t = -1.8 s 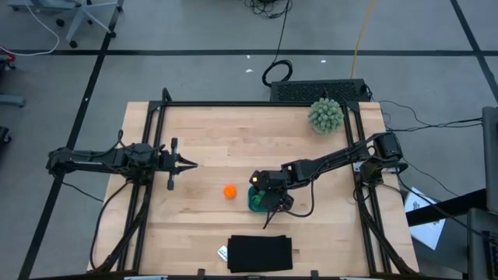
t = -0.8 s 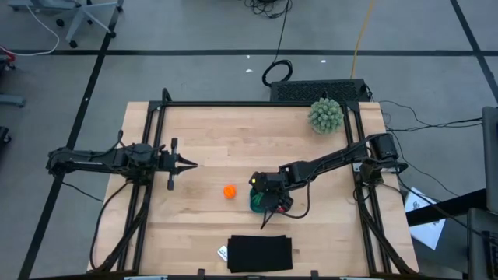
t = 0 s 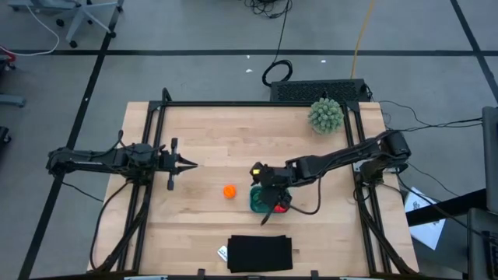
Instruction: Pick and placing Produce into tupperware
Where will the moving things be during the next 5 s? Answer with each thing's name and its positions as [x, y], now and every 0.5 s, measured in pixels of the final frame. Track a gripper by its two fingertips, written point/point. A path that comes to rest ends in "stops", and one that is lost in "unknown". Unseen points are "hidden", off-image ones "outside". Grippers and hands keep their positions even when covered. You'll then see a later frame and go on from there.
robot's left gripper: [198, 165]/[198, 167] [198, 165]/[198, 167] [198, 165]/[198, 167] [198, 165]/[198, 167] [198, 165]/[198, 167] [198, 165]/[198, 167] [198, 165]/[198, 167] [198, 164]/[198, 166] [198, 156]/[198, 158] [206, 154]/[206, 155] [212, 151]/[212, 153]
robot's right gripper: [262, 197]/[251, 186] [257, 191]/[257, 190] [258, 184]/[258, 184] [261, 167]/[261, 167] [287, 144]/[287, 144] [304, 151]/[304, 151] [308, 156]/[308, 156] [307, 160]/[307, 160] stops

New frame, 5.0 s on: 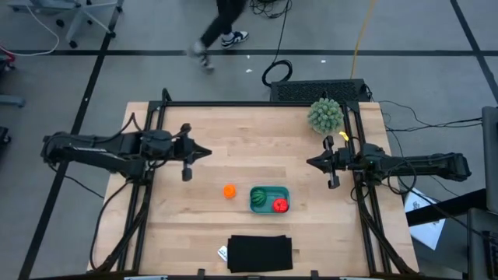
robot's left gripper: [212, 151]/[212, 153] [222, 163]/[222, 164] [226, 168]/[226, 169] [227, 172]/[227, 177] [228, 169]/[227, 184] [229, 175]/[228, 191] [228, 180]/[228, 196] [228, 180]/[228, 196] [230, 184]/[229, 199] stops

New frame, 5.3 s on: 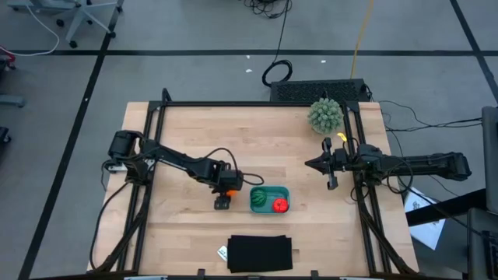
orange toy fruit: [230, 191] [229, 187] [228, 183] [225, 178] [222, 170] [229, 167] [238, 166] [251, 175] [264, 184] [270, 196] [271, 199]
robot's left gripper: [232, 185]/[231, 199] [232, 185]/[230, 198] [232, 178]/[231, 190] [230, 172]/[228, 185] [226, 167]/[224, 180] [235, 160]/[234, 174] [243, 161]/[241, 175] [259, 164]/[255, 178] [271, 178]/[266, 191] [275, 194]/[269, 206] [277, 196]/[270, 207]

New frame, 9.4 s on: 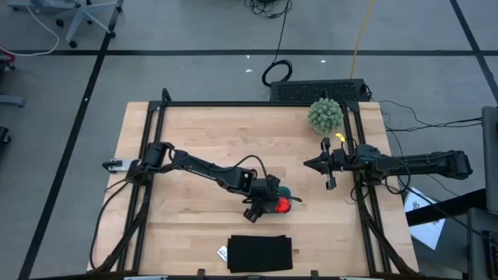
robot's left gripper: [277, 199]/[269, 212] [278, 202]/[269, 215] [275, 198]/[265, 211] [274, 194]/[267, 202] [252, 187]/[252, 187] [238, 165]/[238, 165] [207, 146]/[207, 146] [201, 149]/[201, 149] [199, 157]/[199, 157] [197, 172]/[197, 172] [199, 171]/[199, 171]
robot's right gripper: [304, 163]/[304, 163] [304, 163]/[304, 163] [304, 163]/[304, 163] [304, 163]/[304, 163] [306, 161]/[306, 161] [308, 162]/[308, 162] stops

